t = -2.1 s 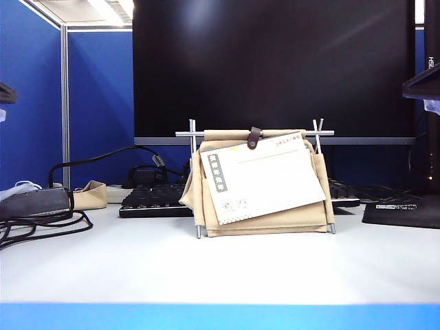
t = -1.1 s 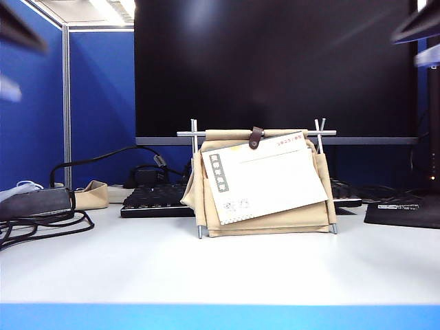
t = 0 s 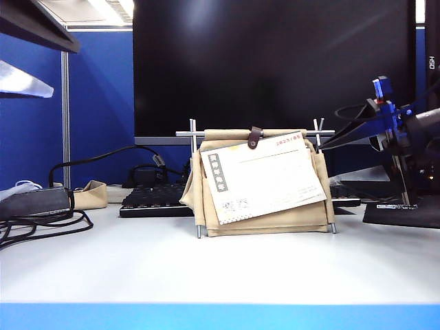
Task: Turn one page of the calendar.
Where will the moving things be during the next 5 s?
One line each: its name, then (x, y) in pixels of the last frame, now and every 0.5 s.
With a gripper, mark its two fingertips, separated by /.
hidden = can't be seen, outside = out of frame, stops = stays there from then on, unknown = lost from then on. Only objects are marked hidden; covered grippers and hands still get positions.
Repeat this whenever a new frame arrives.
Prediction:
beige fabric calendar stand: (257, 182) (257, 182) (250, 182) (235, 182) (228, 182) stops
white May 2023 calendar page: (262, 177) (262, 177) (254, 177) (238, 177) (230, 177) (227, 177) (226, 176) (217, 170) (218, 173) (219, 179) (219, 179)
robot's right gripper: (319, 146)/(329, 179) (320, 164)/(331, 195) (317, 168)/(328, 197) (291, 169)/(302, 200) (274, 174)/(287, 205) (272, 173)/(285, 202) (269, 160)/(279, 189) (247, 167)/(256, 194) (251, 198)/(254, 207) (249, 169)/(260, 203) (246, 184)/(261, 220)

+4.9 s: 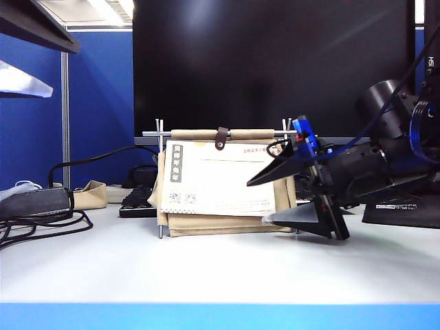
beige fabric calendar stand: (225, 182) (225, 182) (225, 182) (225, 182) (225, 182) (223, 181) (212, 182) (193, 183) (187, 184) (199, 177) (214, 160)
white May 2023 calendar page: (219, 179) (219, 179) (219, 179) (220, 179) (221, 178) (222, 175) (219, 167) (194, 144) (172, 109) (179, 91) (188, 76)
robot's left gripper: (62, 75)/(88, 30) (62, 75)/(87, 30) (63, 73)/(88, 27) (65, 70)/(89, 23) (66, 69)/(90, 19) (66, 69)/(90, 20) (66, 69)/(90, 19) (65, 69)/(89, 21) (63, 70)/(88, 26) stops
robot's right gripper: (247, 183)/(262, 220) (248, 186)/(264, 220) (234, 178)/(249, 219) (235, 178)/(251, 219) (243, 195)/(265, 230) (244, 172)/(264, 207) (239, 157)/(248, 177) (214, 129)/(214, 131) (204, 74)/(204, 76) (212, 51)/(212, 53) (217, 47)/(216, 48)

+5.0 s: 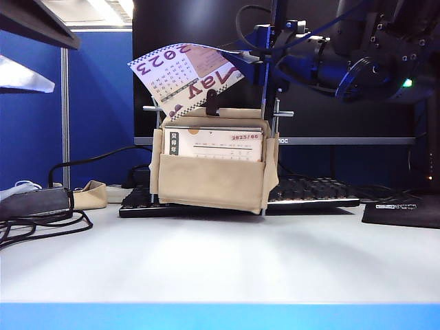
beige fabric calendar stand: (214, 161) (210, 157) (219, 183) (227, 184) (229, 184) stops
white May 2023 calendar page: (188, 78) (185, 67) (192, 93) (205, 91) (212, 86) (194, 102) (190, 118) stops
robot's left gripper: (63, 70)/(88, 26) (64, 61)/(89, 20) (64, 59)/(89, 19) (62, 70)/(87, 30) (61, 76)/(86, 35) (63, 76)/(87, 33) (66, 62)/(84, 32) (63, 75)/(80, 46) (60, 83)/(78, 56) (49, 112)/(67, 86) (48, 113)/(66, 87)
robot's right gripper: (217, 47)/(216, 48) (218, 21)/(218, 23) (228, 63)/(228, 65) (243, 59)/(241, 71) (258, 30)/(254, 55) (265, 18)/(261, 46) (228, 22)/(228, 40) outside outside (171, 27)/(182, 43) (142, 57)/(154, 70)

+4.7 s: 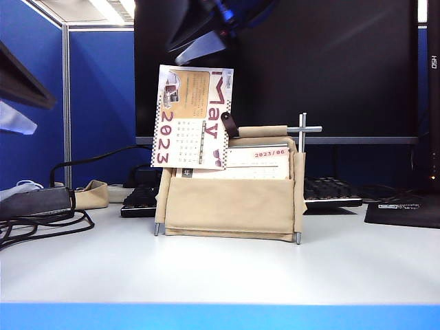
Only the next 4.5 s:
robot's left gripper: (49, 112)/(66, 87) (46, 116)/(64, 91) (46, 116)/(64, 91) (46, 115)/(65, 90) outside outside (2, 27)/(3, 27) outside outside outside
robot's right gripper: (159, 45)/(171, 59) (146, 75)/(153, 82) (159, 88)/(160, 89) (173, 50)/(175, 51) outside outside outside outside outside outside

